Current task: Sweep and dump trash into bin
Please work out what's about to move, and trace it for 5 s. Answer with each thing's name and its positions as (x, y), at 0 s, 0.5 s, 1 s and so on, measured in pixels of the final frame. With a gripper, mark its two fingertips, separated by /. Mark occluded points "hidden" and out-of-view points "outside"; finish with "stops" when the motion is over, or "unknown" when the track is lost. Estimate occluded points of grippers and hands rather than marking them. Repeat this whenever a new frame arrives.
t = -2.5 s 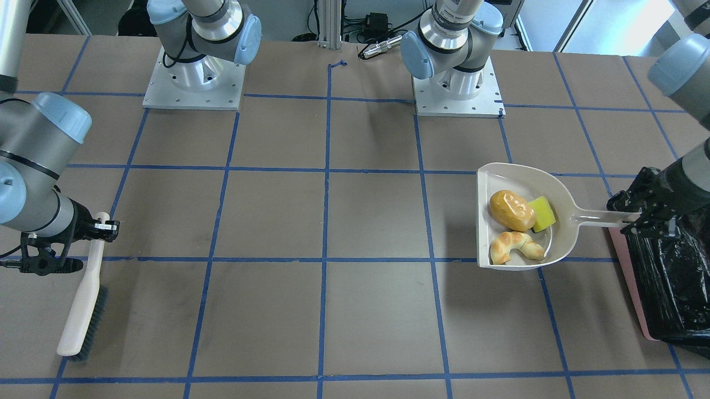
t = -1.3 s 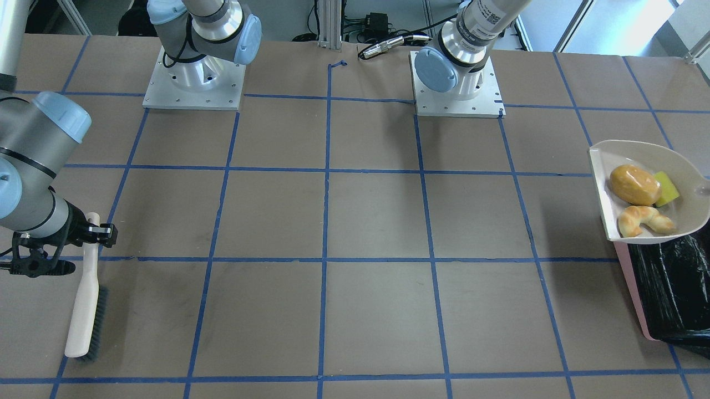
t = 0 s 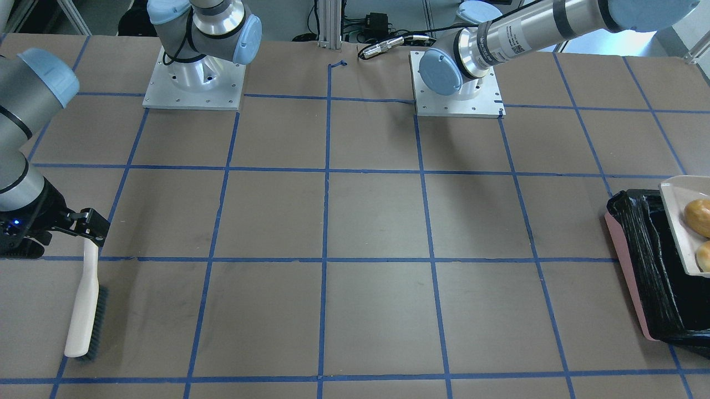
white dustpan: (709, 225) (709, 226) (709, 229) (709, 236) (709, 242) hidden hidden hidden hidden hidden hidden
golden-brown bread roll: (707, 218) (709, 218) (709, 220) hidden hidden hidden hidden hidden hidden (653, 235) (653, 235)
robot's right gripper: (100, 243)/(50, 241) (101, 223)/(50, 222) (100, 201)/(45, 202) (124, 193)/(66, 197) (149, 185)/(90, 189) (167, 179)/(108, 185) (170, 173)/(110, 179) (188, 165)/(130, 170) (193, 163)/(135, 169) (193, 161)/(134, 166) (194, 157)/(135, 162)

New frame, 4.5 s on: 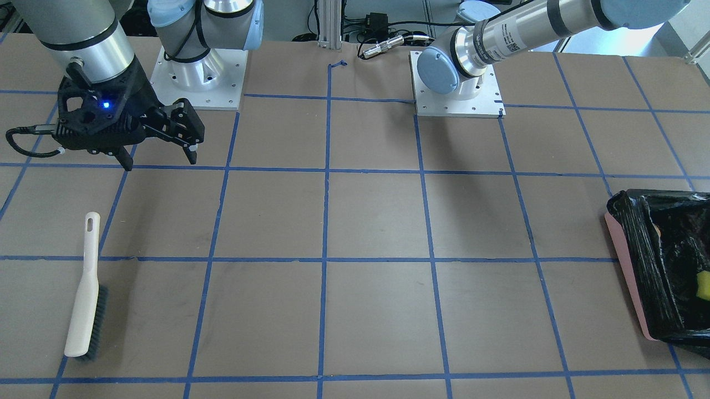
white dustpan: hidden hidden (709, 226) (696, 208) (667, 207) (617, 241) (579, 293) (549, 317) (523, 321) (498, 325) (486, 316)
robot's left gripper: outside outside outside outside outside outside (682, 313)/(683, 331) (660, 339)/(667, 359) (625, 341)/(631, 360) (588, 324)/(592, 342) (573, 303)/(576, 320)

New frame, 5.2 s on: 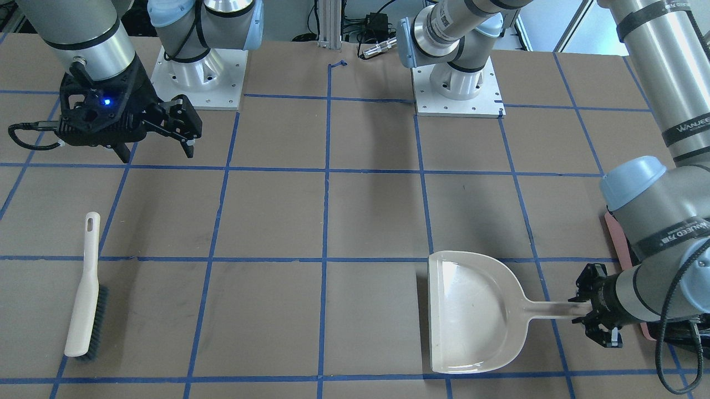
white dustpan: (484, 311) (479, 308) (474, 304) (469, 301) (471, 310) (472, 316) (470, 312) (467, 308) stops
robot's left gripper: (572, 304)/(575, 321) (569, 314)/(574, 331) (558, 308)/(563, 325) (552, 295)/(555, 311) (555, 302)/(558, 318) (553, 304)/(558, 320) (550, 302)/(554, 318) (546, 294)/(550, 311) (550, 285)/(561, 329) (561, 280)/(575, 325) (578, 261)/(592, 307)

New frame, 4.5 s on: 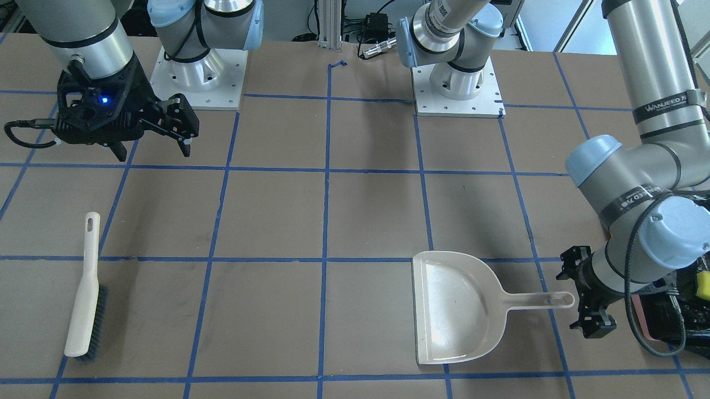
robot's left gripper: (560, 281)/(573, 326) (576, 263)/(591, 309) (595, 234)/(611, 280) (602, 192)/(614, 237) (589, 151)/(581, 194) (561, 139)/(526, 171) (517, 148)/(468, 164) (488, 151)/(436, 154) (496, 151)/(442, 150) stops
robot's right gripper: (186, 153)/(128, 157) (186, 153)/(127, 157) (186, 153)/(127, 156) (187, 151)/(129, 153) (185, 149)/(126, 150) (184, 146)/(125, 146) stops

